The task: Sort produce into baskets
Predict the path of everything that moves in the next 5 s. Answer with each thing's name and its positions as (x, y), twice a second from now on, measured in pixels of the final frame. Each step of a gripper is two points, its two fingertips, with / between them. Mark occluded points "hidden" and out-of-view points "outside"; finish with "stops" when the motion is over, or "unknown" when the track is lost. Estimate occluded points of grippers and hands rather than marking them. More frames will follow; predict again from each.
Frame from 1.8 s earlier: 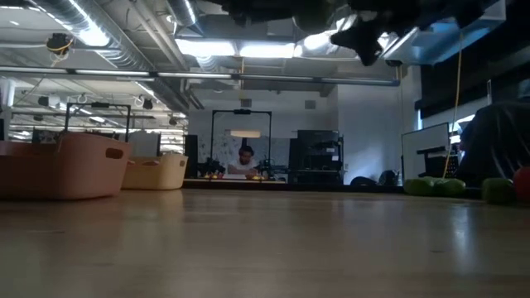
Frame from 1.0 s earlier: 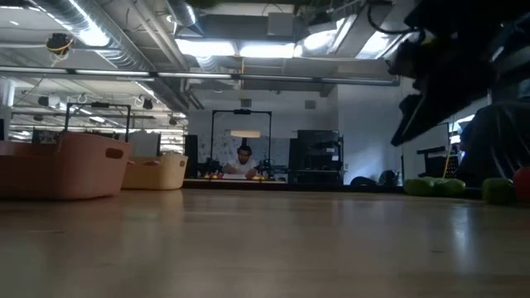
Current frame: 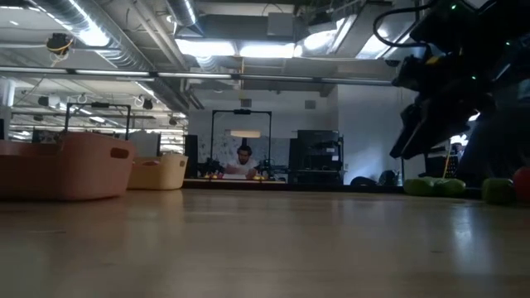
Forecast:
robot's left gripper: outside outside outside outside outside outside (106, 22)/outside (140, 45)/(149, 26) (137, 67)/(146, 56) (138, 67)/(147, 55) (140, 66)/(149, 52)
robot's right gripper: (403, 155)/(393, 155) (401, 153)/(391, 154) (401, 153)/(390, 153) (401, 153)/(390, 153) (401, 153)/(390, 153) (402, 154)/(392, 154) (429, 135)/(424, 135) (461, 145)/(462, 140) (484, 167)/(486, 158) (495, 183)/(492, 172) (504, 195)/(497, 182)

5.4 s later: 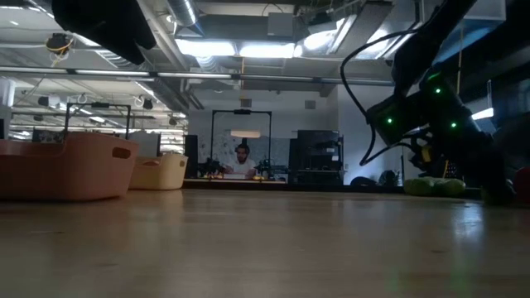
green lime: (498, 191) (479, 188) (430, 154) (381, 120) (333, 86) (314, 32) (313, 19) (314, 13) hidden hidden hidden
robot's left gripper: (142, 64)/(151, 49) (147, 65)/(158, 50) (184, 53)/(198, 36) (236, 34)/(249, 22) (283, 42)/(296, 44) (300, 31)/(317, 28) (304, 23)/(320, 17) (306, 22)/(319, 16) outside outside outside
robot's right gripper: (504, 195)/(497, 186) (477, 189)/(473, 183) (404, 161)/(405, 164) (366, 130)/(364, 139) (336, 75)/(330, 89) (317, 17)/(309, 38) (313, 4)/(304, 27) outside/(303, 30) (379, 37)/(361, 61) (400, 120)/(388, 124) (404, 140)/(392, 142)

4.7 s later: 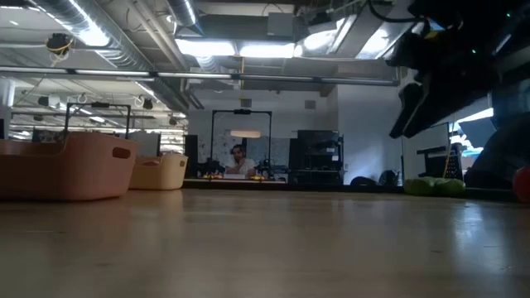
robot's left gripper: outside outside outside outside outside outside (113, 21)/outside (196, 80)/(199, 58) (230, 84)/(240, 67) (234, 89)/(245, 73) (233, 89)/(244, 74)
robot's right gripper: (405, 134)/(393, 136) (404, 140)/(392, 142) (401, 141)/(391, 142) (401, 140)/(390, 141) (401, 140)/(390, 141) (400, 139)/(389, 140) (394, 133)/(391, 131) (394, 140)/(404, 135) (412, 167)/(426, 161) (414, 180)/(429, 173) (413, 184)/(429, 178)

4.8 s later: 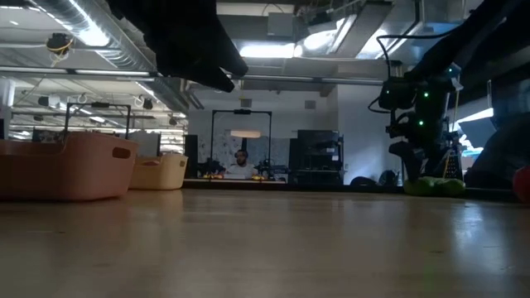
green lime: (426, 186) (420, 186) (408, 184) (376, 162) (340, 126) (321, 94) (311, 78) (302, 72) (299, 69) (298, 62) (277, 24)
robot's left gripper: (234, 89)/(244, 74) (233, 89)/(244, 74) (233, 89)/(244, 73) (247, 77)/(261, 57) (250, 68)/(270, 44) (273, 81)/(298, 54) (283, 75)/(305, 47) (283, 77)/(306, 50) (290, 77)/(311, 52) (295, 71)/(307, 58) (278, 21)/(288, 3)
robot's right gripper: (413, 181)/(429, 175) (410, 186)/(427, 181) (418, 191)/(426, 188) (374, 164)/(380, 168) (341, 135)/(343, 139) (320, 103)/(321, 105) (309, 80)/(311, 84) (298, 79)/(299, 84) (296, 76)/(297, 82) (295, 68)/(297, 80) (372, 115)/(363, 119)

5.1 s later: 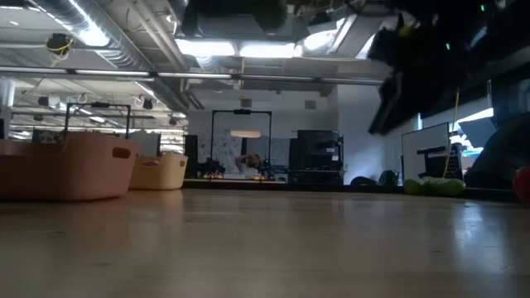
robot's left gripper: (270, 8)/outside outside outside outside outside outside outside (115, 58)/(129, 29) (162, 81)/(175, 56) (193, 89)/(207, 67) (195, 89)/(208, 66)
robot's right gripper: (380, 132)/(372, 133) (405, 180)/(399, 175) (399, 179)/(395, 175) (395, 176)/(390, 171) (393, 175)/(388, 170) (393, 175)/(388, 170) (384, 169)/(384, 163) (376, 156)/(385, 149) (388, 160)/(403, 156) (391, 158)/(407, 155) (401, 187)/(415, 178)

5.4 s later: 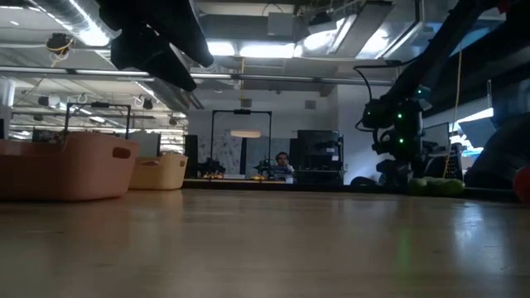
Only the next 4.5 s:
yellow-green pear: (416, 186) (403, 184) (367, 170) (332, 136) (297, 102) (280, 73) (275, 48) (270, 22) (269, 12) (270, 14)
robot's left gripper: (195, 89)/(209, 66) (197, 90)/(211, 68) (200, 91)/(215, 70) (231, 73)/(247, 52) (212, 128)/(222, 114) (244, 111)/(257, 83) (270, 40)/(279, 1) (273, 34)/outside (277, 26)/(281, 8) (288, 24)/(294, 5)
robot's right gripper: (405, 192)/(417, 184) (395, 188)/(400, 187) (354, 169)/(358, 170) (301, 128)/(304, 131) (271, 82)/(271, 88) (262, 48)/(261, 56) outside/(256, 7) outside/(255, 1) outside/(259, 7) (365, 60)/(354, 72)

